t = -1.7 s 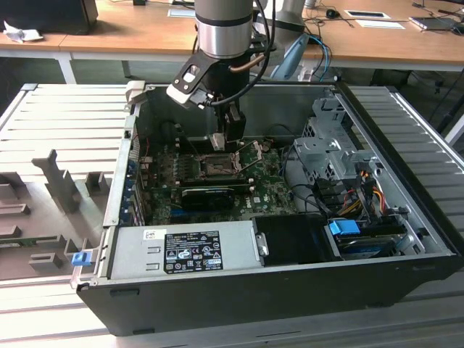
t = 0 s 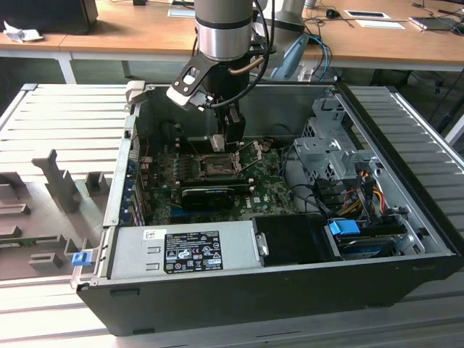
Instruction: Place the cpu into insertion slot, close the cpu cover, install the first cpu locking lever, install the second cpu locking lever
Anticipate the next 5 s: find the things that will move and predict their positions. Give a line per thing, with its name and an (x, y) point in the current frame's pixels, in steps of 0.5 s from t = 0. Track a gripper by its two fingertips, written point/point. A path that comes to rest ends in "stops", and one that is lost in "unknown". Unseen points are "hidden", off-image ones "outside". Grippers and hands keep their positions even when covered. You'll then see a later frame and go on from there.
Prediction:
silver CPU chip: (222, 143) (222, 144) (221, 145) (221, 146) (221, 147) (221, 148) (221, 149) (221, 153) (220, 156) stops
gripper: (231, 156)/(225, 140) (231, 156)/(225, 141) (231, 157)/(225, 142) (230, 159)/(226, 143) (230, 160)/(225, 145) (230, 162)/(225, 146) (230, 163)/(225, 147) (229, 167)/(225, 151) (228, 170)/(225, 155) stops

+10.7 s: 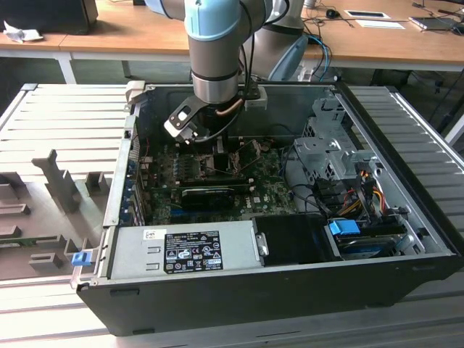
gripper: (222, 179)/(220, 162) (222, 179)/(220, 162) (223, 180)/(220, 163) (222, 179)/(220, 162) (222, 178)/(220, 161) (222, 176)/(220, 158) (222, 173)/(220, 159) (222, 170)/(222, 167) (222, 167)/(222, 167) stops

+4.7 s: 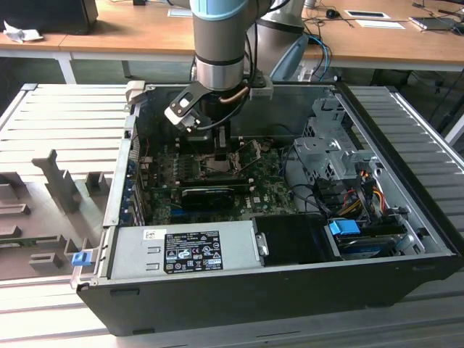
gripper: (222, 165)/(222, 165) (226, 165)/(226, 165) (228, 164)/(228, 164) (228, 159)/(228, 159) (228, 157)/(228, 156) (229, 154)/(228, 154) (229, 151)/(229, 151) (230, 148)/(230, 148) (235, 147)/(235, 147) (239, 146)/(239, 146) (242, 145)/(242, 145)

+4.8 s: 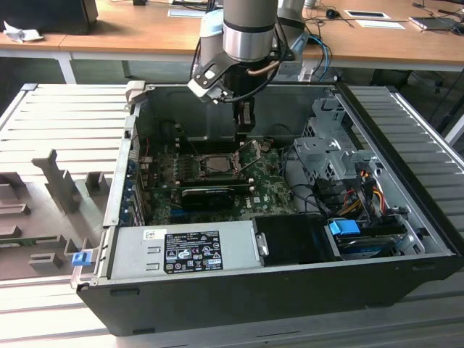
gripper: (241, 145)/(241, 145) (245, 145)/(245, 144) (250, 144)/(250, 143) (254, 142)/(254, 142) (259, 142)/(259, 142) (263, 142)/(263, 142) (264, 144)/(264, 143) (264, 145)/(264, 145) (269, 147)/(269, 146) (272, 148)/(272, 147) (274, 149)/(274, 148)

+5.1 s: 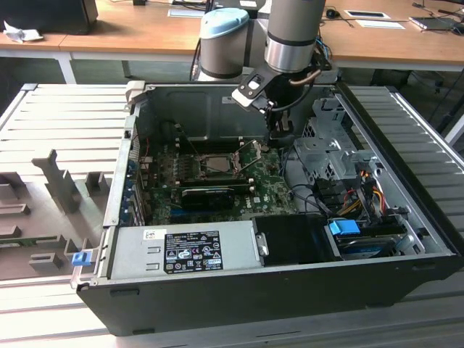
gripper: (273, 150)/(273, 149) (266, 152)/(266, 151) (261, 152)/(261, 152) (260, 152)/(260, 152) (259, 153)/(259, 153) (258, 153)/(258, 153) (258, 153)/(258, 153) (257, 154)/(257, 154) (256, 154)/(256, 154) stops

